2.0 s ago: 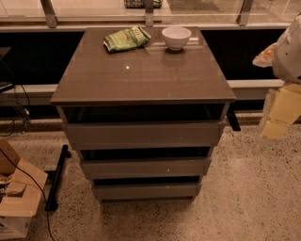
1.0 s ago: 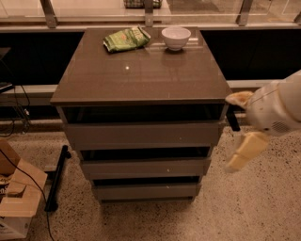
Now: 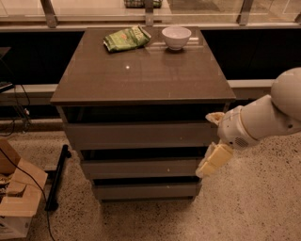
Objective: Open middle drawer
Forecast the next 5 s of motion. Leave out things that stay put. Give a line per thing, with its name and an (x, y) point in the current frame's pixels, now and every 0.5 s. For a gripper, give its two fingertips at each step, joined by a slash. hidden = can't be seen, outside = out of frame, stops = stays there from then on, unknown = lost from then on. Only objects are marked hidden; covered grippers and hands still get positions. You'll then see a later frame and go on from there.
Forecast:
robot gripper: (206, 117)/(198, 175) (200, 136)/(190, 186) (194, 146)/(182, 190) (190, 151)/(176, 190) (188, 152)/(174, 190) (186, 155)/(169, 190) (184, 154)/(166, 186) (182, 152)/(164, 181) (181, 152)/(163, 178) (179, 153)/(164, 176) (177, 157)/(167, 173)

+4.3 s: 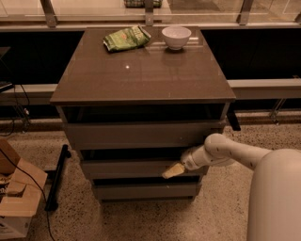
grey drawer: (146, 166) (146, 168) (146, 169) (146, 170) (146, 170) (146, 172) (146, 176) (146, 180) stops
robot gripper: (180, 152)/(164, 177) (178, 156)/(166, 174) (178, 155)/(165, 176) (179, 153)/(163, 183) (177, 159)/(166, 193) (176, 166)/(171, 187) (176, 173)/(173, 191) (176, 177)/(172, 199) (175, 169)/(170, 206) (177, 174)/(173, 217) (178, 181)/(173, 218)

